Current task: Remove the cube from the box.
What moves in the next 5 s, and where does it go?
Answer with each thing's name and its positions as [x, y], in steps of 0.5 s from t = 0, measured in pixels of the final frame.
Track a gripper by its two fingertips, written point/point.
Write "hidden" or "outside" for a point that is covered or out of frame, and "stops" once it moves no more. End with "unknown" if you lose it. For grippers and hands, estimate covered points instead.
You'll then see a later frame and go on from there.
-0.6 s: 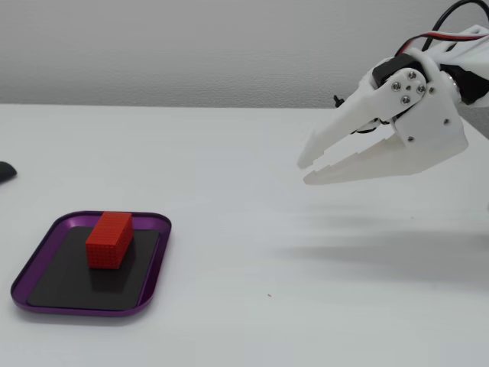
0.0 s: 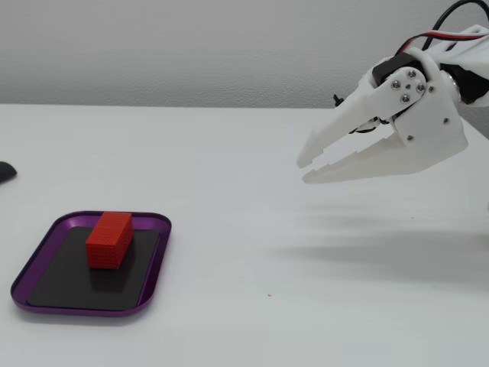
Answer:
red block: [109, 240] [109, 240] [109, 240] [109, 240] [109, 240] [111, 240] [114, 241] [117, 241] [114, 209] [104, 100] [194, 144]
white robot gripper: [299, 165]/[304, 180] [244, 100]/[251, 133] [183, 67]/[201, 111] [100, 162]/[161, 194] [72, 210]/[147, 237] [76, 223]/[144, 245] [86, 229]/[141, 248] [96, 236]/[138, 250] [94, 208]/[131, 222] [85, 95]/[122, 117] [177, 137]/[217, 158]

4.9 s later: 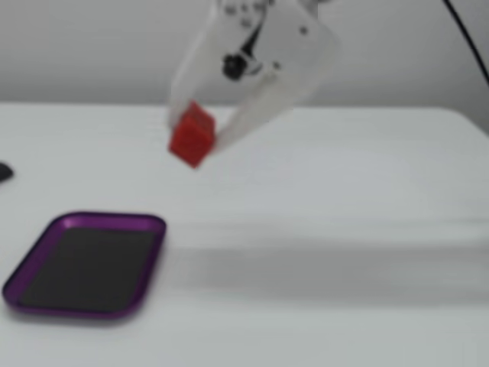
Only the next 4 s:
red block: [193, 135] [202, 180] [211, 226] [218, 262] stops
white robot gripper: [173, 129]/[212, 151] [195, 166]/[238, 189] [218, 203]/[263, 227] [240, 216]/[284, 245] [257, 132]/[288, 181] [271, 92]/[291, 146] [279, 118]/[292, 155] [287, 143]/[293, 163] [289, 148]/[293, 164]

